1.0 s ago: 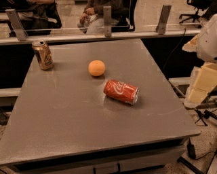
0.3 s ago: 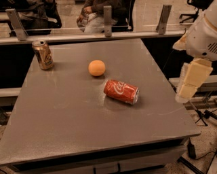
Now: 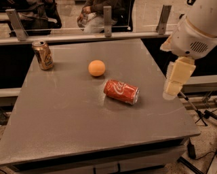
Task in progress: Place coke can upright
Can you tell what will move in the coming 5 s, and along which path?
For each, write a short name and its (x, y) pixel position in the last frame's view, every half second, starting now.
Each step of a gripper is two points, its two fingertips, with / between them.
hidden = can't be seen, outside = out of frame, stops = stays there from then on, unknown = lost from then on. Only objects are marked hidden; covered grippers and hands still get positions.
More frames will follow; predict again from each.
red coke can: (121, 92) (121, 92) (121, 92) (121, 92) (121, 92) (121, 92) (121, 92) (121, 92) (122, 88) (124, 80) (125, 74)
robot gripper: (168, 98)/(168, 85) (150, 99)/(150, 85) (132, 102)/(134, 87) (122, 105)/(125, 87) (117, 107)/(120, 88) (114, 109)/(119, 88) (112, 110)/(117, 88) (114, 102)/(117, 88) (114, 96)/(117, 83) (116, 86)/(119, 74) (117, 79)/(119, 67)

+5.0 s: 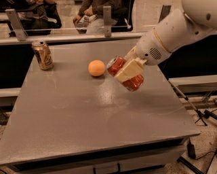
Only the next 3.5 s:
red coke can: (125, 74) (127, 72) (128, 74) (128, 78) (127, 82) (127, 85) (127, 87) (126, 90)
robot gripper: (117, 79)/(119, 67) (119, 76)/(121, 65) (121, 78)/(122, 66) (122, 82)/(123, 70) (122, 86)/(123, 73) (121, 89)/(123, 77) (122, 92)/(123, 80) (122, 95)/(124, 80)

